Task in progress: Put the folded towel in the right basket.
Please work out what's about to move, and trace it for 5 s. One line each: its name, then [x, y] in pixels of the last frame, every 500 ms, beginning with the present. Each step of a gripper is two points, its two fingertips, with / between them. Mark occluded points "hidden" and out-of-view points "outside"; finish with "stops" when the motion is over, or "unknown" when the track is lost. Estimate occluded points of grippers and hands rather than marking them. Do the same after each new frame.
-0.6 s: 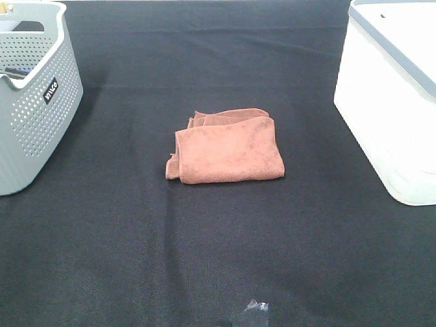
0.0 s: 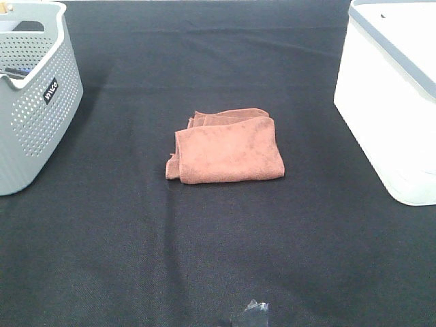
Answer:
black robot gripper: outside outside outside outside outside outside outside outside [315, 60]/[372, 82] [260, 101]/[305, 118] [253, 133]/[296, 148]

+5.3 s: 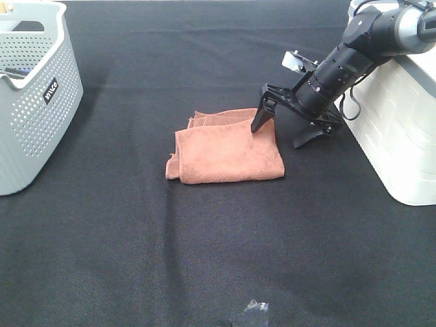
folded salmon-pink towel: [227, 147] [213, 153] [207, 145] [219, 90] hidden hidden hidden hidden hidden hidden hidden
black robot gripper: [253, 131]/[295, 147] [218, 140]/[249, 144] [197, 129]/[221, 125] [196, 97]/[219, 91] outside outside outside outside outside outside outside

